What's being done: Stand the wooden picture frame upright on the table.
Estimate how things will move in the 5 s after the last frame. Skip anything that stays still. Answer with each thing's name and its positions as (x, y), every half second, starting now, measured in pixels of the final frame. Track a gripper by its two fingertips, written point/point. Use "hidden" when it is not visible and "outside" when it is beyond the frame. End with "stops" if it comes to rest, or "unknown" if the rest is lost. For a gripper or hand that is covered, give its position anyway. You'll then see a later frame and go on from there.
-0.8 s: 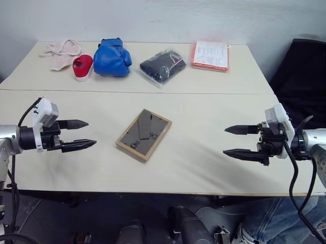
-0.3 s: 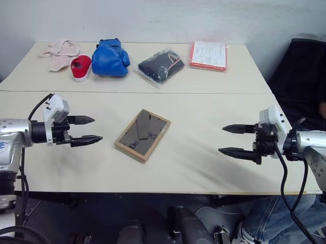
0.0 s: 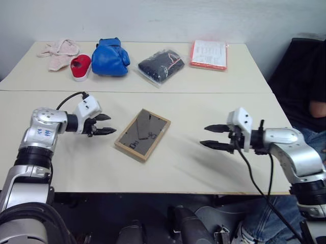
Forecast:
wooden picture frame: (143, 135) (153, 139) (155, 141) (159, 141) (162, 141) (163, 140) (162, 135) (163, 129) (164, 126) stops
left gripper: (111, 118)/(117, 130) (134, 136)/(134, 138) (139, 143)/(140, 144) (138, 149)/(139, 149) (137, 155)/(138, 154) (154, 154)/(156, 151) (160, 150)/(163, 145) (156, 142)/(158, 139) (156, 140)/(159, 137) (157, 138)/(159, 136) (145, 131)/(149, 131)
right gripper: (204, 128)/(199, 142) (187, 136)/(187, 137) (185, 143)/(185, 144) (185, 143)/(185, 144) (184, 143)/(184, 144) (182, 144)/(182, 145) (187, 135)/(185, 142) (192, 114)/(187, 132) (197, 108)/(192, 130) (199, 103)/(196, 127) (184, 107)/(184, 121)

